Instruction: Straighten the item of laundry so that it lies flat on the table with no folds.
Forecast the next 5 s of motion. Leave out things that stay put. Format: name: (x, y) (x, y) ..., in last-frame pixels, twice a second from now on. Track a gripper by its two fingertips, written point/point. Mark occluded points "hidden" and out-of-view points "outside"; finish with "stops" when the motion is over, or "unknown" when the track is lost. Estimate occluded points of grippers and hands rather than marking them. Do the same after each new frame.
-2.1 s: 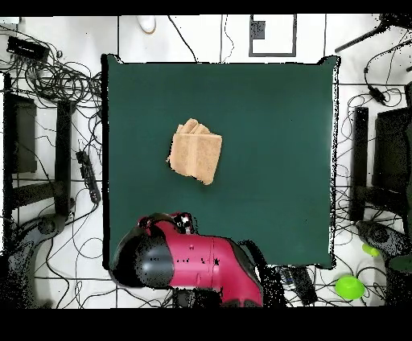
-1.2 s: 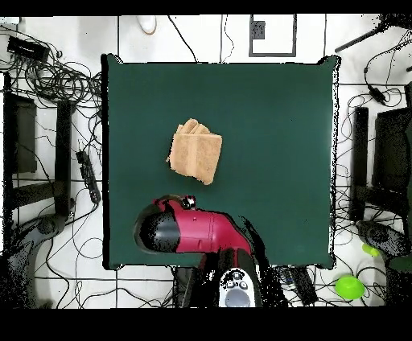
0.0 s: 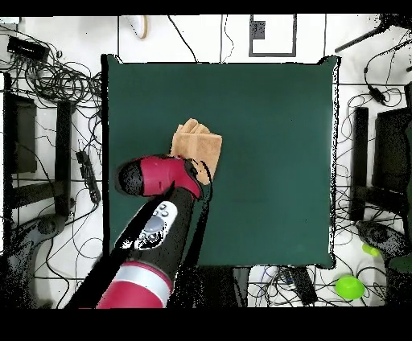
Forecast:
gripper: (177, 163)/(188, 161) (177, 154)/(187, 153) (179, 147)/(188, 147) (177, 147)/(187, 147) (176, 143)/(184, 144) (175, 143)/(183, 143) (174, 141)/(182, 141) (167, 139)/(176, 140) (158, 134)/(168, 135) (156, 128)/(166, 129) (161, 131)/(170, 132)

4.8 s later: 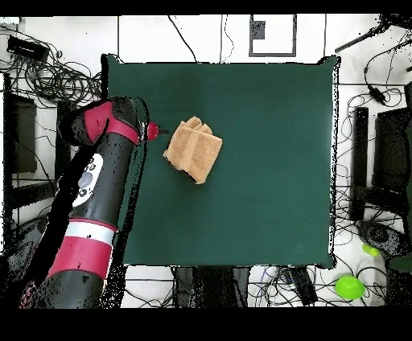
gripper: (158, 129)/(167, 130) (164, 132)/(173, 133) (170, 136)/(178, 136) (176, 136)/(184, 136) (179, 136)/(187, 135) (180, 135)/(188, 134) (182, 135)/(189, 133) (186, 131)/(194, 130) (193, 126)/(194, 126) (199, 127)/(199, 127) (199, 129)/(207, 127)

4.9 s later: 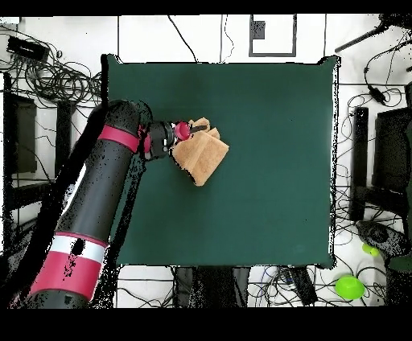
gripper: (199, 129)/(207, 127) (199, 129)/(207, 128) (194, 132)/(202, 131) (184, 131)/(192, 131) (181, 131)/(190, 130) (182, 133)/(191, 132) (182, 133)/(191, 133) (184, 132)/(193, 131) (188, 131)/(196, 130) (191, 131)/(197, 130) (195, 130)/(195, 130)

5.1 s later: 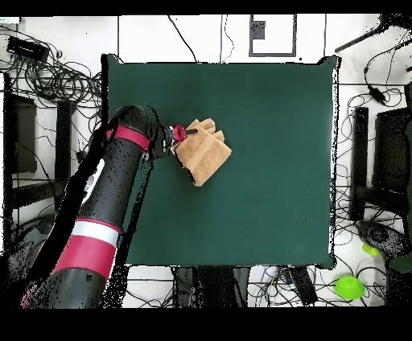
tan towel: (202, 151) (202, 151) (206, 151) (206, 154) (206, 156) (200, 158) (192, 159) (186, 160) (184, 162) (186, 168) (188, 179)
gripper: (195, 130)/(195, 130) (201, 132)/(201, 132) (222, 131)/(222, 131) (241, 149)/(241, 149) (242, 167)/(242, 167) (233, 172)/(233, 172) (210, 174)/(210, 174) (191, 178)/(191, 178) (204, 187)/(204, 187) (203, 204)/(203, 204) (198, 223)/(198, 223)

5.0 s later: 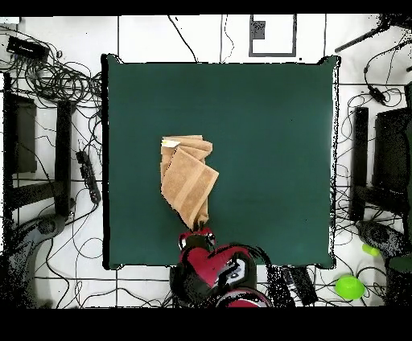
tan towel: (188, 179) (189, 198) (190, 205) (191, 206) (191, 206) (191, 206) (191, 206) (190, 206) (188, 205) stops
gripper: (198, 223)/(198, 223) (199, 241)/(199, 241) (203, 252)/(209, 251) (209, 266)/(220, 263) (208, 270)/(219, 267) (213, 255)/(225, 255) (206, 242)/(216, 242) (188, 232)/(198, 232) (177, 231)/(186, 231) (174, 225)/(183, 225) (172, 223)/(182, 220)

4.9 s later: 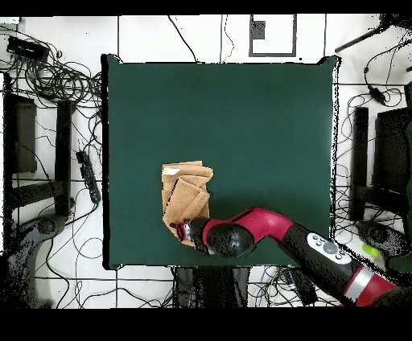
tan towel: (187, 204) (185, 204) (185, 204) (186, 204) (186, 204) (182, 207) (176, 209) (175, 211) (174, 214) (172, 217) (171, 219)
gripper: (172, 223)/(182, 221) (178, 221)/(181, 220) (180, 221)/(180, 221) (182, 220)/(182, 220) (181, 222)/(181, 222) (168, 225)/(168, 225) (157, 227)/(157, 227) (155, 228)/(155, 228) (154, 236)/(154, 236) (146, 252)/(146, 252) (142, 252)/(142, 252)

